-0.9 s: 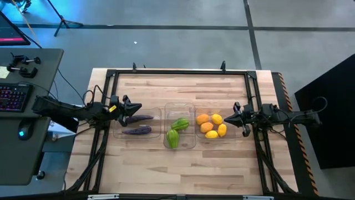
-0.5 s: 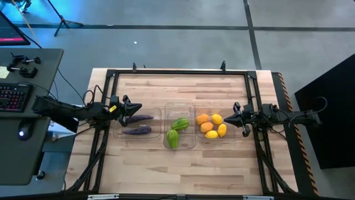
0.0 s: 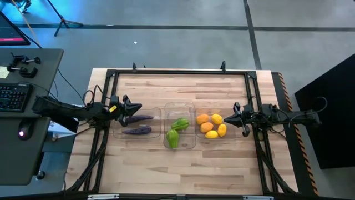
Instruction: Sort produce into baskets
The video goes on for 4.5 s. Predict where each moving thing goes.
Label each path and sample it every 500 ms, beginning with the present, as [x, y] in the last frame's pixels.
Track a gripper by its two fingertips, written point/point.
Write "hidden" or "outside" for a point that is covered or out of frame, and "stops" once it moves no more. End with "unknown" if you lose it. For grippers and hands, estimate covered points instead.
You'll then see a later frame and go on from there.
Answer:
robot's left gripper: [142, 106]/[142, 106] [139, 109]/[138, 110] [140, 113]/[140, 113] stops

